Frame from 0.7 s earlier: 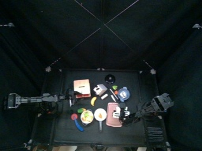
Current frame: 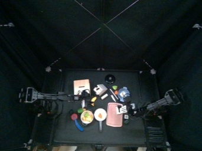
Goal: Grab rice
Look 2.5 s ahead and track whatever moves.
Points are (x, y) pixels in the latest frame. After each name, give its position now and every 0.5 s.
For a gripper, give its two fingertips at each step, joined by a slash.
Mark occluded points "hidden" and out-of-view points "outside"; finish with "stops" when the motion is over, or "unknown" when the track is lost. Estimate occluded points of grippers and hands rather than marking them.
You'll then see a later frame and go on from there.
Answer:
left gripper: (91, 103)/(91, 97) (101, 103)/(98, 94) (105, 100)/(102, 92) stops

